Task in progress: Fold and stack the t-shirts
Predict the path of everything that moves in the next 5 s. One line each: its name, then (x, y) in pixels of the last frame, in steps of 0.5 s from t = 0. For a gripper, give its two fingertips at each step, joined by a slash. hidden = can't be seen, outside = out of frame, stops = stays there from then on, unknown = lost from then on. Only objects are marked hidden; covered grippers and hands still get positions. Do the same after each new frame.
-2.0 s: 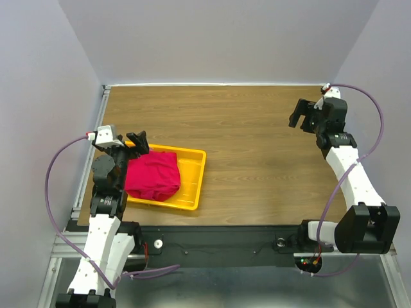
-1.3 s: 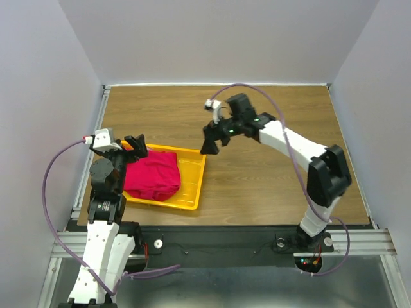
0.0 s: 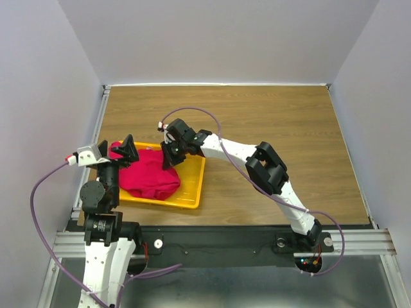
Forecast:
red t-shirt: (148, 173) (161, 148) (239, 112) (250, 108) (261, 103) (251, 128) (240, 157) stops
yellow plastic tray: (157, 175) (157, 175) (157, 175) (157, 175) (157, 175) (157, 175) (157, 175) (157, 175) (157, 175) (157, 175) (149, 165)
robot's left gripper: (106, 139)/(129, 134) (102, 142)/(126, 138) (104, 142)/(128, 138) (107, 142)/(131, 138) (109, 141)/(133, 138) (111, 140)/(134, 137) (129, 143)/(147, 137) (163, 157)/(178, 151) (170, 167)/(186, 154) (165, 154)/(172, 141) (164, 149)/(168, 145)
robot's right gripper: (163, 168)/(163, 168) (168, 114)/(168, 114) (265, 49)/(265, 49) (305, 47)/(305, 47) (290, 54)/(290, 54) (264, 93)/(264, 93) (245, 144)/(257, 134) (262, 152)/(276, 142) (267, 156)/(280, 148) stops

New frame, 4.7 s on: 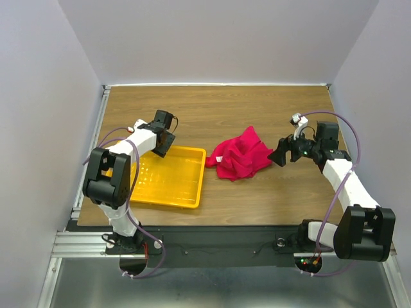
yellow plastic tray: (157, 175) (143, 159) (133, 138) (130, 121) (125, 119) (121, 118) stops
robot's left gripper: (165, 152)/(170, 143) (166, 146)/(167, 145) (160, 138)/(162, 138) (161, 132)/(163, 133) (152, 126)/(154, 127) (149, 121)/(151, 121) (146, 121)/(148, 121) (143, 119)/(150, 120) (135, 106)/(152, 107) (148, 112)/(166, 115) (157, 136)/(173, 140)
robot's right gripper: (268, 155)/(281, 147) (270, 154)/(283, 146) (272, 153)/(286, 145) (271, 154)/(285, 145) (272, 157)/(284, 148) (274, 156)/(286, 148) (275, 156)/(286, 147) (276, 155)/(288, 147) (276, 155)/(288, 146) (265, 166)/(273, 154) (244, 180)/(252, 167)

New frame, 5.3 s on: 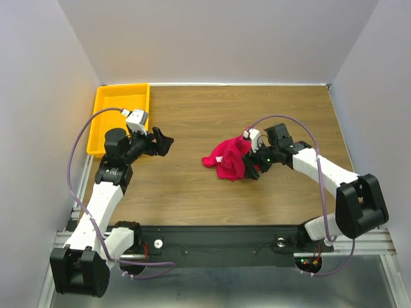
red t-shirt: (240, 157) (240, 156) (251, 157) (254, 159) (254, 159) (254, 159) (254, 159) (254, 159) (254, 159) (251, 154) (244, 147)
robot's left gripper: (156, 134)/(173, 139) (157, 134)/(173, 138) (163, 135)/(178, 140) (202, 148)/(214, 157) (238, 140)/(250, 144) (250, 140)/(262, 144) (253, 141)/(264, 146) (257, 143)/(263, 146) (260, 144)/(260, 144) (256, 117)/(256, 117) (234, 114)/(234, 114)
robot's right gripper: (243, 175)/(253, 164) (256, 163)/(256, 163) (298, 162)/(298, 162) (293, 170)/(313, 161) (286, 162)/(305, 157) (289, 154)/(307, 153) (288, 154)/(306, 153) (289, 154)/(307, 153) (290, 153)/(307, 153) (287, 153)/(303, 151) (280, 158)/(292, 149)

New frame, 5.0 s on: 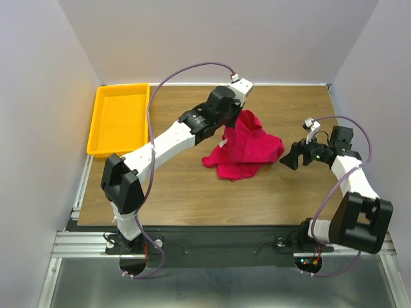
red t-shirt: (245, 148) (232, 145) (221, 145) (223, 142) (232, 129) (232, 138) (229, 164) (227, 167) (227, 167) (228, 165) (224, 172)
robot's left gripper: (236, 114)/(236, 114) (205, 103)/(205, 103) (204, 105)/(204, 105) (201, 103)/(201, 103) (185, 94)/(185, 94) (173, 92)/(173, 92) (178, 143)/(178, 143) (167, 150)/(167, 150) stops
robot's right gripper: (280, 159)/(292, 150) (275, 148)/(284, 143) (250, 143)/(257, 139) (250, 136)/(250, 136) (288, 91)/(288, 91) (304, 58)/(304, 58) (246, 114)/(246, 114) (252, 114)/(262, 110) (258, 137)/(266, 135) (262, 130)/(262, 130) (233, 166)/(234, 162)

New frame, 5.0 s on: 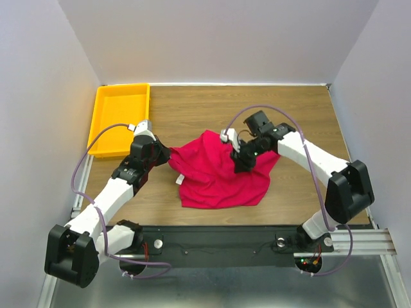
red t-shirt: (224, 172) (224, 172) (224, 172) (225, 169) (225, 166) (225, 162) (225, 164) (224, 164) (226, 164) (226, 164) (229, 159)
robot's left gripper: (169, 150)/(169, 150) (170, 150)/(170, 150) (170, 150)/(170, 150) (171, 150)/(171, 150) (171, 150)/(171, 150) (168, 131)/(168, 131) (172, 136)/(172, 136) (174, 139)/(174, 139) stops
robot's right gripper: (235, 172)/(235, 166) (242, 154)/(246, 145) (237, 158)/(242, 150) (243, 160)/(243, 160) (272, 139)/(272, 139) (286, 117)/(286, 117) (282, 145)/(282, 145) (276, 172)/(281, 163) (265, 140)/(274, 139) (264, 144)/(266, 144) (271, 127)/(271, 127)

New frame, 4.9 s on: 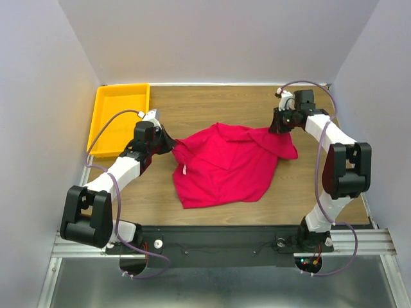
red t-shirt: (229, 161) (232, 152) (229, 158) (229, 158) (229, 158) (229, 158) (230, 148) (226, 135) (223, 126) (226, 125) (239, 117)
robot's left gripper: (175, 142)/(175, 142) (177, 131)/(177, 131) (176, 136)/(176, 136) (176, 137)/(176, 137) (176, 138)/(176, 138) (176, 138)/(176, 138) (171, 126)/(171, 126) (167, 109)/(167, 109) (165, 98)/(165, 98) (166, 100)/(166, 100) (140, 94)/(140, 94)
robot's right gripper: (270, 130)/(270, 130) (273, 116)/(273, 116) (268, 154)/(274, 148) (268, 139)/(275, 134) (275, 155)/(282, 150) (281, 157)/(281, 157) (284, 93)/(284, 93) (295, 98)/(295, 98) (303, 93)/(303, 93) (295, 100)/(295, 100) (332, 65)/(332, 65)

